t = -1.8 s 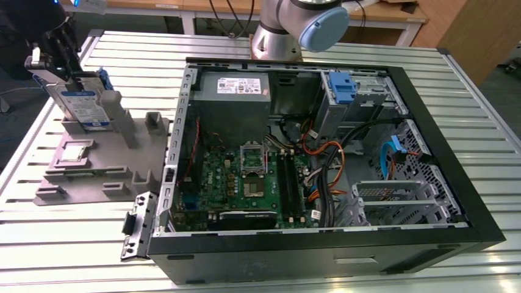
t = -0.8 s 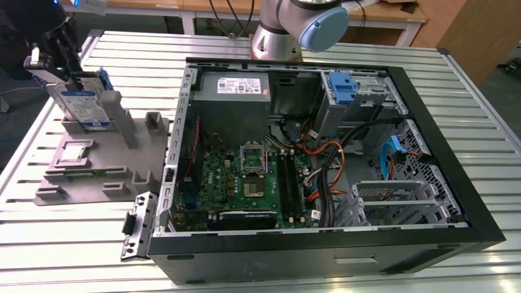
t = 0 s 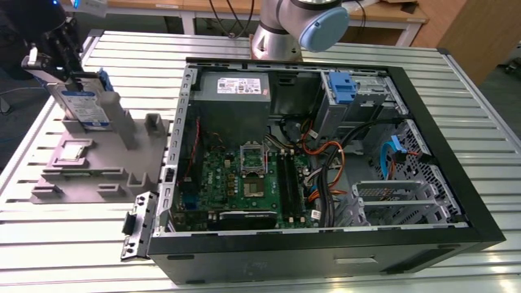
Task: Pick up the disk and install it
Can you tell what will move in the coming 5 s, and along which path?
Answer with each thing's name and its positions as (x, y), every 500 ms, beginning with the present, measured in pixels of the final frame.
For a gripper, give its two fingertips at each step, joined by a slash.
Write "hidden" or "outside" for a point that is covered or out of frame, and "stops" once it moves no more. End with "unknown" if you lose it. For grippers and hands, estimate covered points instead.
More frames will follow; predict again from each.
hard disk in blue caddy: (84, 103) (84, 103) (83, 102) (83, 102) (83, 102) (82, 98) (80, 94) (79, 90) stops
gripper: (81, 80)/(76, 90) (82, 80)/(76, 90) (81, 80)/(76, 89) (81, 79)/(75, 89) (81, 79)/(75, 89) (81, 79)/(75, 89) (78, 74)/(72, 83) (72, 64)/(66, 74) stops

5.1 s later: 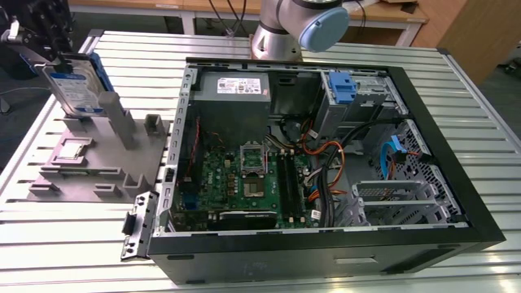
hard disk in blue caddy: (77, 88) (74, 82) (71, 74) (66, 65) (59, 53) (53, 41) (48, 31) (43, 22) (41, 18) (42, 18) (48, 18)
gripper: (71, 63)/(65, 72) (69, 58)/(63, 68) (63, 48)/(56, 57) (57, 37)/(50, 47) (48, 21)/(40, 31) (39, 6)/(31, 16) outside/(22, 1) outside outside outside outside

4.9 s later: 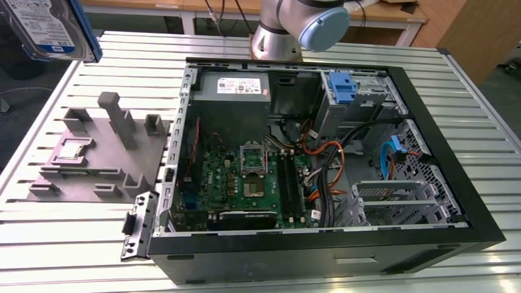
hard disk in blue caddy: (46, 18) (53, 18) (56, 18) (57, 16) (61, 17) (65, 17) (71, 17) (78, 17) (86, 18) (95, 18) (103, 18)

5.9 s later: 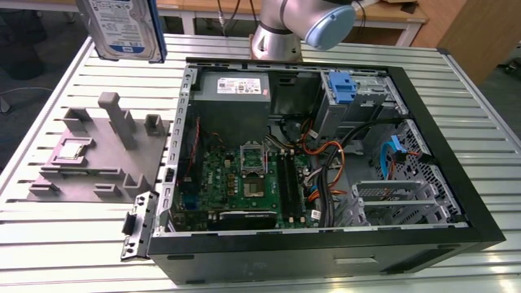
hard disk in blue caddy: (119, 19) (128, 19) (137, 20) (146, 20) (154, 20) (163, 20) (173, 21) (182, 21) (192, 21) (201, 21) (211, 22)

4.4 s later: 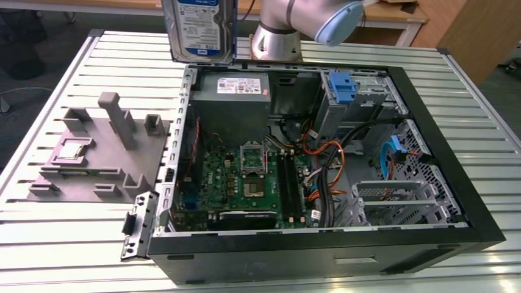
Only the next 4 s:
hard disk in blue caddy: (199, 21) (209, 22) (218, 22) (228, 23) (237, 23) (246, 24) (252, 24) (255, 25) (258, 27)

